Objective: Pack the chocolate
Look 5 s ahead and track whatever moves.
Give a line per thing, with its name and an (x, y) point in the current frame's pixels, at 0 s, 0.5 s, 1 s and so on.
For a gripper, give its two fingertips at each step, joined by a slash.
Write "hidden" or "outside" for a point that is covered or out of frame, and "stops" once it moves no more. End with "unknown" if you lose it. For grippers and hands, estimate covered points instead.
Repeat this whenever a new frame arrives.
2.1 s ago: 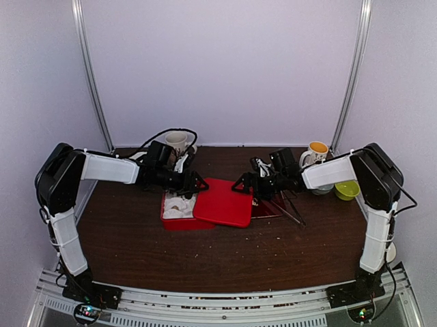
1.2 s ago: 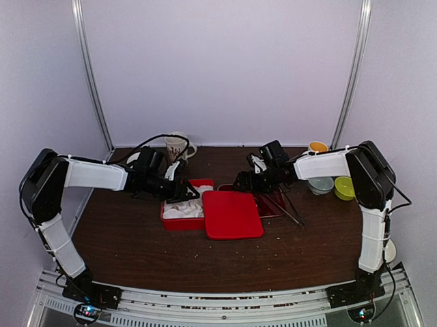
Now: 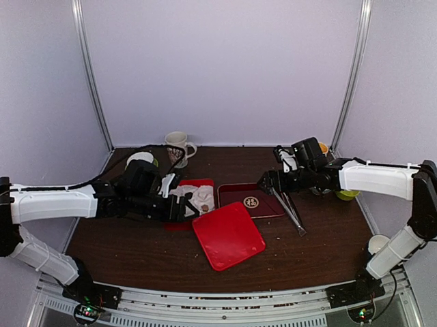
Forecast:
red square lid: (228, 235) (228, 235) (228, 235) (229, 234) (229, 232) (228, 229) (227, 223) (219, 210) (204, 198) (196, 195) (188, 194)
robot's left gripper: (184, 214)/(198, 213) (191, 241)/(206, 236) (198, 247)/(210, 242) (202, 245)/(211, 241) (204, 239)/(212, 236) (205, 233)/(212, 231) (203, 227)/(209, 225) (194, 213)/(201, 211) (180, 200)/(186, 198) (172, 195)/(178, 192) (166, 191)/(172, 188)
robot's right gripper: (256, 186)/(277, 184) (244, 226)/(260, 221) (242, 228)/(257, 225) (241, 229)/(254, 227) (242, 229)/(253, 228) (244, 228)/(253, 227) (242, 223)/(252, 222) (235, 209)/(245, 208) (219, 198)/(229, 198) (210, 197)/(220, 198) (203, 199)/(214, 201)

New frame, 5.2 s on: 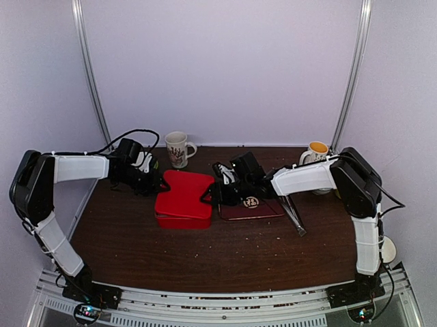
red square lid: (184, 194) (181, 196) (178, 198) (179, 198) (181, 198) (187, 199) (196, 204) (201, 209) stops
red box with white liners and chocolates: (184, 204) (183, 204) (182, 204) (182, 204) (182, 204) (187, 206) (196, 210) (201, 214) stops
dark red tray with gold emblem: (251, 201) (251, 201) (251, 201) (251, 201) (251, 201) (254, 200) (260, 200) (266, 201) stops
metal tongs: (285, 204) (285, 204) (285, 204) (285, 204) (285, 204) (287, 203) (292, 203) (297, 203) stops
robot's left gripper: (161, 192)/(169, 189) (143, 189)/(158, 186) (141, 188)/(155, 184) (157, 190)/(164, 187) (161, 190)/(167, 187) (164, 190)/(171, 187) (178, 193)/(184, 192) (182, 196)/(188, 195) stops
robot's right gripper: (200, 200)/(212, 201) (197, 198)/(208, 200) (197, 199)/(210, 200) (199, 200)/(210, 202) (200, 203)/(210, 206) (204, 205)/(210, 208) (216, 217)/(222, 220) (222, 221)/(228, 224) (225, 221)/(229, 224) (226, 222)/(229, 224) (239, 207)/(248, 212)

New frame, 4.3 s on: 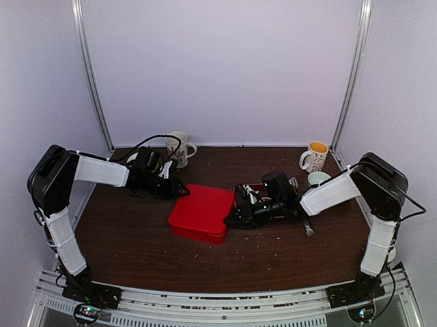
red square lid: (202, 209) (202, 209) (202, 209) (202, 208) (204, 210) (205, 214) (207, 218) (207, 218) (205, 217) (197, 210) (195, 207)
red box with white liners and chocolates: (202, 215) (202, 215) (202, 215) (202, 214) (204, 216) (205, 220) (207, 223) (207, 223) (205, 222) (198, 216) (196, 213)
robot's left gripper: (183, 196)/(189, 194) (183, 195)/(190, 194) (183, 194)/(190, 193) (183, 194)/(190, 193) (186, 192)/(194, 191) (193, 194)/(202, 194) (193, 196)/(205, 196) (186, 189)/(202, 191) (172, 203)/(187, 204) (164, 203)/(180, 201) (164, 206)/(180, 204)
robot's right gripper: (226, 222)/(229, 224) (234, 217)/(241, 221) (234, 191)/(243, 196) (230, 194)/(235, 198) (230, 194)/(237, 200) (224, 195)/(228, 200) (226, 196)/(235, 203) (247, 215)/(257, 217) (250, 240)/(250, 240) (229, 216)/(229, 216) (229, 206)/(234, 209)

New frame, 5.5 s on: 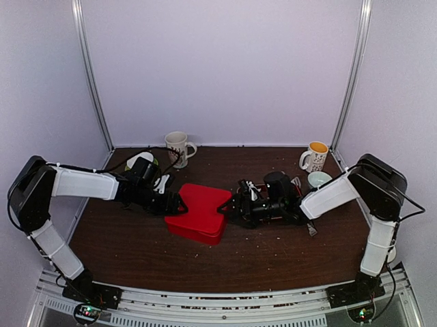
red square lid: (199, 208) (201, 208) (201, 208) (200, 208) (198, 209) (196, 206) (198, 201) (196, 219) (186, 253) (169, 264) (169, 264)
robot's left gripper: (172, 212)/(188, 211) (177, 209)/(191, 207) (178, 205)/(193, 204) (174, 207)/(190, 207) (173, 211)/(188, 210) (169, 209)/(185, 208) (170, 208)/(184, 207) (175, 216)/(189, 212) (174, 218)/(188, 213) (156, 211)/(175, 210) (131, 243)/(152, 243)
robot's right gripper: (217, 210)/(229, 221) (216, 217)/(227, 226) (216, 219)/(226, 227) (215, 217)/(225, 224) (212, 215)/(224, 221) (210, 210)/(221, 215) (208, 204)/(219, 208) (203, 193)/(213, 196) (210, 188)/(212, 189) (217, 203)/(223, 204) (208, 241)/(220, 242)

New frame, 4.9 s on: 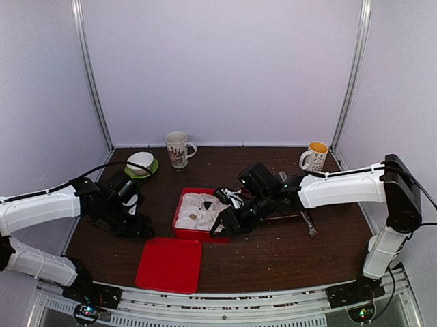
red square lid: (169, 264) (169, 264) (169, 264) (171, 264) (165, 256) (176, 232) (198, 213) (209, 211) (209, 214) (211, 216) (214, 218)
robot's left gripper: (134, 235)/(154, 236) (130, 257)/(149, 257) (136, 259)/(154, 256) (143, 258)/(157, 255) (135, 251)/(147, 247) (138, 233)/(152, 229) (176, 203)/(189, 199) (195, 189)/(206, 185) (193, 188)/(205, 185) (184, 202)/(195, 199) (179, 209)/(191, 206)
robot's right gripper: (210, 235)/(221, 235) (192, 253)/(210, 260) (190, 254)/(209, 264) (185, 252)/(200, 261) (188, 254)/(194, 257) (188, 231)/(195, 234) (212, 193)/(218, 197) (218, 197)/(224, 201) (221, 204)/(230, 208) (224, 205)/(231, 209) (230, 209)/(238, 214)

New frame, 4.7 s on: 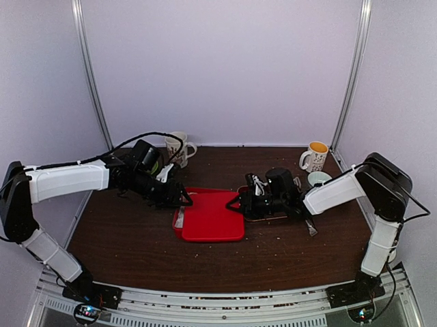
red square lid: (213, 217) (215, 218) (215, 218) (213, 211) (207, 211) (204, 213) (203, 211) (203, 211) (203, 211) (205, 204) (209, 203)
robot's left gripper: (179, 207)/(192, 203) (181, 213)/(193, 210) (185, 216)/(196, 213) (185, 209)/(191, 207) (180, 199)/(186, 197) (177, 197)/(184, 195) (164, 196)/(185, 199) (171, 211)/(190, 229) (172, 217)/(189, 236) (173, 212)/(191, 228) (176, 211)/(195, 225)
robot's right gripper: (227, 205)/(235, 210) (230, 209)/(238, 213) (231, 209)/(237, 213) (230, 202)/(235, 205) (223, 202)/(232, 206) (221, 207)/(234, 210) (220, 203)/(232, 206) (220, 202)/(232, 205) (220, 202)/(232, 204) (221, 197)/(238, 198) (212, 174)/(228, 174)

